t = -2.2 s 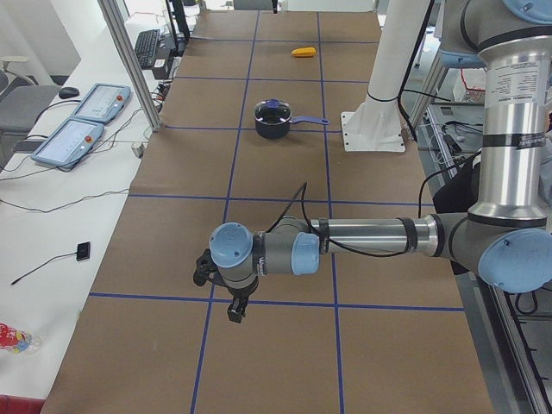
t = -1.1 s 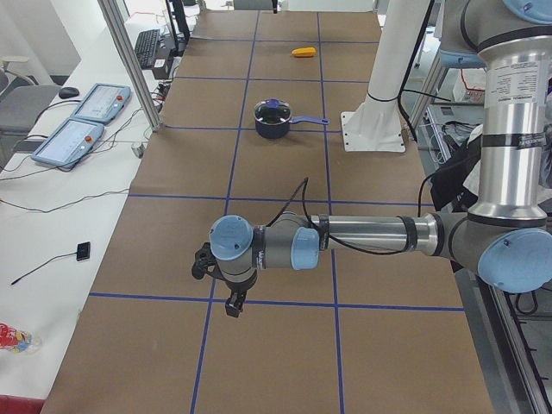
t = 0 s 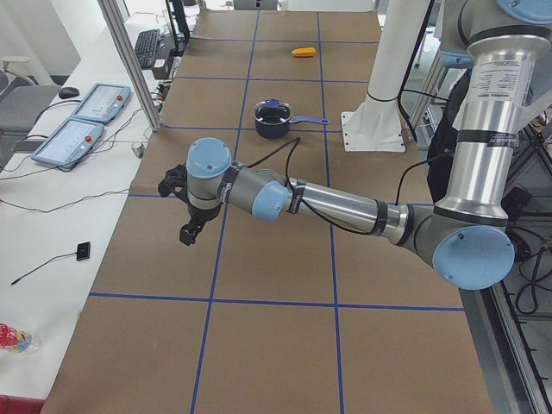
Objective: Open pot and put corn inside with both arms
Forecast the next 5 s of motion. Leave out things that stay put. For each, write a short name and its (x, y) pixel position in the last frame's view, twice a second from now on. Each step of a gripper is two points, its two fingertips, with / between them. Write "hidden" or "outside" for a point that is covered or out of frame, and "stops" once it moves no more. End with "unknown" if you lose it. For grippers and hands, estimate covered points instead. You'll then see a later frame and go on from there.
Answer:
robot's left gripper: (192, 241)/(212, 218) (210, 197)/(221, 175) (234, 160)/(238, 142) (256, 130)/(257, 115) (266, 108)/(265, 95) (271, 108)/(269, 95) (274, 111)/(273, 98) (275, 112)/(273, 99) (273, 112)/(272, 100) (273, 111)/(272, 102) (274, 106)/(274, 97)

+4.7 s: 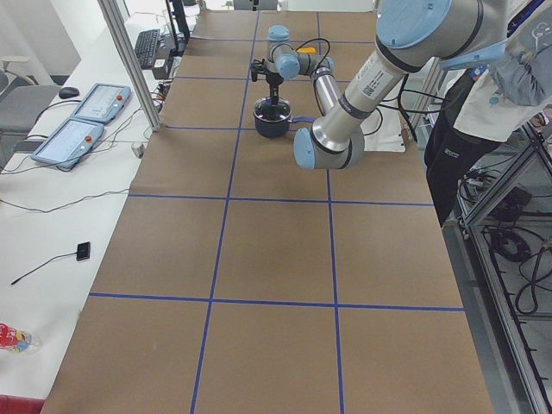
glass pot lid with blue knob: (273, 109) (267, 125) (262, 142) (264, 166) (271, 197) (278, 227) (279, 233) stops
robot's left gripper: (273, 110)/(273, 100) (275, 106)/(275, 96) (266, 130)/(269, 120) (258, 177)/(264, 166) (267, 222)/(274, 210) (275, 232)/(282, 218) (275, 235)/(283, 222) (270, 235)/(281, 216) (236, 246)/(251, 226) (217, 282)/(235, 257) (222, 290)/(240, 263)
robot's right gripper: (256, 12)/(254, 4) (256, 12)/(254, 4) (256, 13)/(254, 4) (256, 14)/(254, 5) (257, 15)/(254, 6) (258, 15)/(255, 6) (258, 15)/(255, 7) (258, 16)/(255, 7) (259, 19)/(257, 11) (274, 23)/(273, 15) (293, 38)/(293, 30)

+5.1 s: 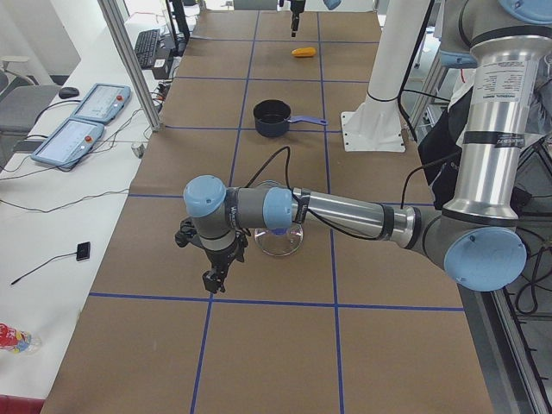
yellow corn cob: (304, 53) (304, 53) (304, 53) (297, 54) (287, 57) (269, 62) (259, 72) (266, 95) (270, 104) (272, 108) (271, 113)
robot's left gripper: (222, 289)/(240, 263) (221, 288)/(239, 261) (220, 286)/(239, 260) (220, 286)/(239, 260) (221, 288)/(239, 261) (228, 289)/(242, 260) (238, 288)/(248, 258) (242, 292)/(251, 261) (244, 294)/(253, 263) stops
robot's right gripper: (298, 43)/(297, 35) (303, 53)/(302, 45) (305, 58)/(304, 51) (304, 59)/(303, 55) (287, 64)/(286, 60) (260, 71)/(260, 67) (259, 79)/(260, 74) (265, 102)/(266, 97) (269, 113)/(272, 108) (269, 115)/(274, 107) (258, 103)/(265, 92)

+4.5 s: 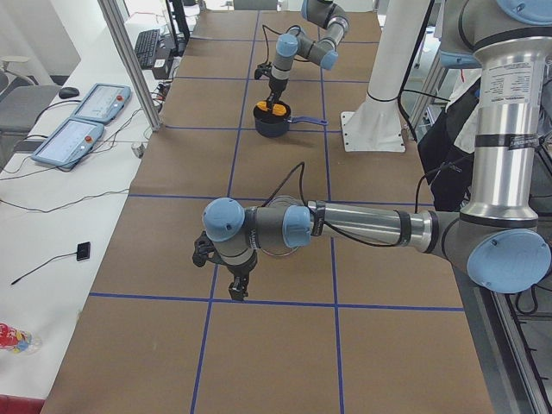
yellow corn cob: (272, 108) (271, 113) (271, 118) stops
robot's left gripper: (244, 294)/(253, 264) (245, 295)/(254, 265) (248, 298)/(256, 268) (253, 308)/(260, 276) (254, 309)/(260, 277) (258, 312)/(264, 280) stops
robot's right gripper: (269, 115)/(274, 107) (260, 105)/(266, 94) (237, 66)/(241, 57) (234, 33)/(234, 24) (254, 15)/(251, 6) (277, 11)/(275, 3) stops

